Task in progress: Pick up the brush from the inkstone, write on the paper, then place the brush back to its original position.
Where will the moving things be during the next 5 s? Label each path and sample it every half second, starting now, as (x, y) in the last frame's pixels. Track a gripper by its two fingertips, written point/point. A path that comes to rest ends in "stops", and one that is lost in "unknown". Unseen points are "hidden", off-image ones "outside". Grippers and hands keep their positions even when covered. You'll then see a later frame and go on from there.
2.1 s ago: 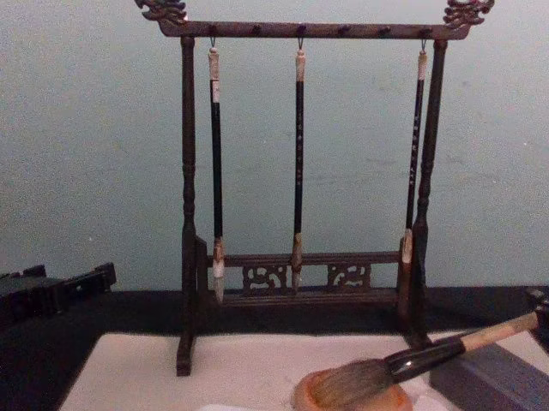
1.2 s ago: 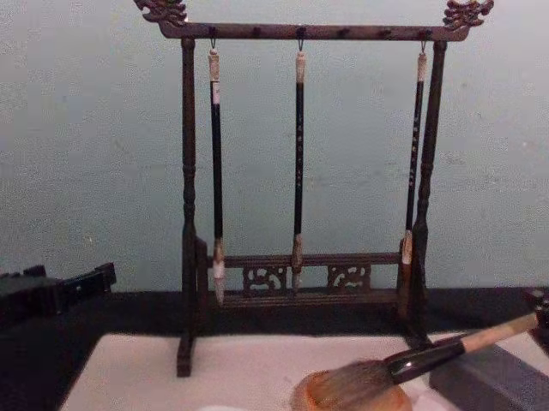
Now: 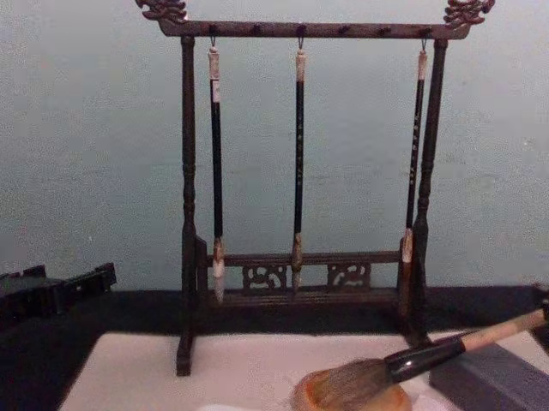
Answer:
right gripper: (546, 314)/(536, 295) outside outside outside outside outside outside (547, 324)/(544, 288) (547, 320)/(538, 284) (547, 317)/(533, 276) (547, 315)/(532, 277)

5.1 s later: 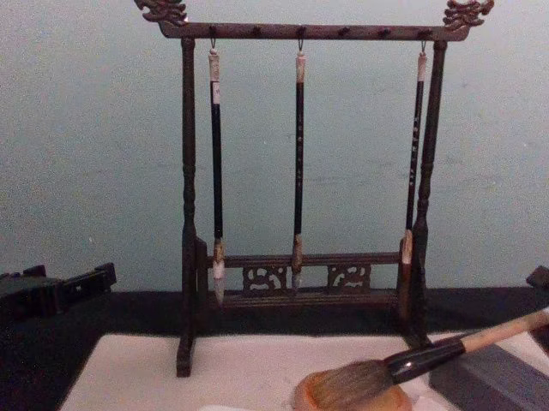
large calligraphy brush with wooden handle: (443, 352) (442, 348) (441, 347) (442, 348) (447, 340) (455, 298) (432, 277) (366, 295) (308, 333) (306, 368) (349, 373)
right gripper: (547, 314)/(532, 277) (547, 306)/(537, 288) (540, 300)/(537, 293) (540, 300)/(537, 293) (546, 292)/(543, 286) outside (536, 188)/(534, 182) (461, 184)/(462, 179) (380, 207)/(385, 203) (363, 241)/(368, 237) (410, 244)/(414, 239)

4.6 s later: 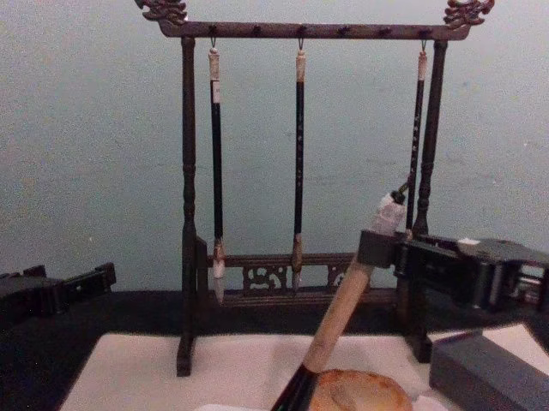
large calligraphy brush with wooden handle: (308, 375) (359, 372) (394, 339) (354, 314) (322, 349) (365, 379) (434, 377) (440, 309) (370, 313) (348, 365) (387, 382)
right gripper: (363, 247)/(368, 243) (422, 243)/(426, 238) (470, 207)/(473, 203) (440, 177)/(444, 173) (402, 217)/(407, 213) (442, 256)/(445, 252) (516, 261)/(518, 256) (544, 186)/(546, 181) (469, 185)/(473, 180) (432, 244)/(436, 240) (444, 278)/(448, 274)

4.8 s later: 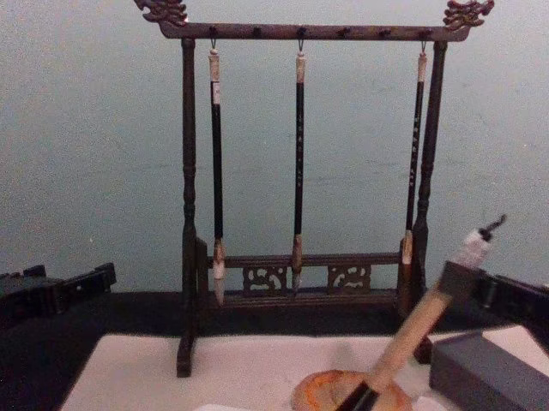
large calligraphy brush with wooden handle: (365, 392) (419, 367) (452, 349) (401, 361) (349, 372) (406, 379) (459, 378) (465, 319) (442, 257) (444, 256) (450, 277)
right gripper: (444, 278)/(448, 274) outside outside outside (435, 249)/(438, 245) (492, 265)/(495, 261) (538, 278)/(540, 273) outside outside (547, 186)/(547, 180) (547, 215)/(547, 209)

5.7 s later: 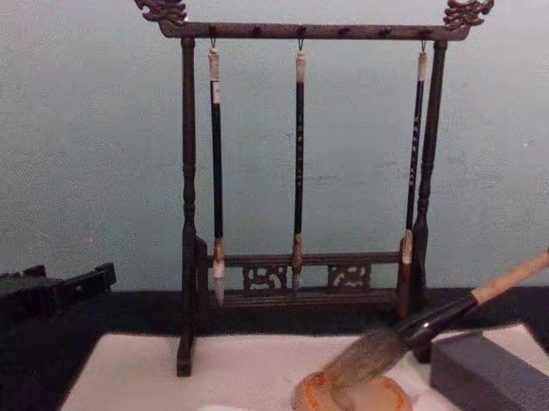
large calligraphy brush with wooden handle: (458, 306) (457, 318) (456, 330) (460, 335) (462, 338) (462, 339) (458, 332) (454, 331) (452, 340) (452, 345) (452, 347)
right gripper: (547, 255)/(547, 249) (547, 266)/(547, 260) (547, 278)/(547, 272) (547, 283)/(547, 277) outside outside (547, 279)/(547, 273) (547, 282)/(546, 276) (546, 290)/(543, 284) (546, 298)/(542, 291) (547, 308)/(540, 284)

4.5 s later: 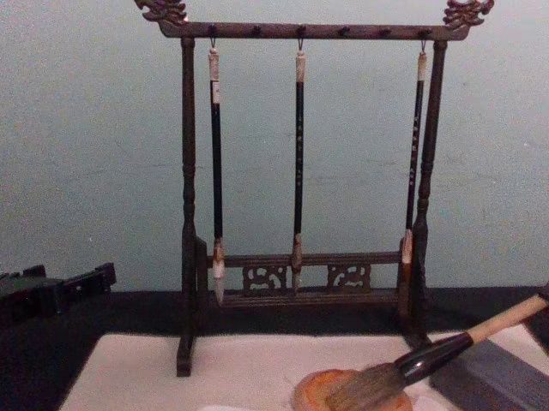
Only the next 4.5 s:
right gripper: (546, 298)/(542, 291) (547, 308)/(540, 284) outside outside outside outside outside (526, 311)/(501, 283) (524, 314)/(499, 287) (523, 316)/(498, 290)

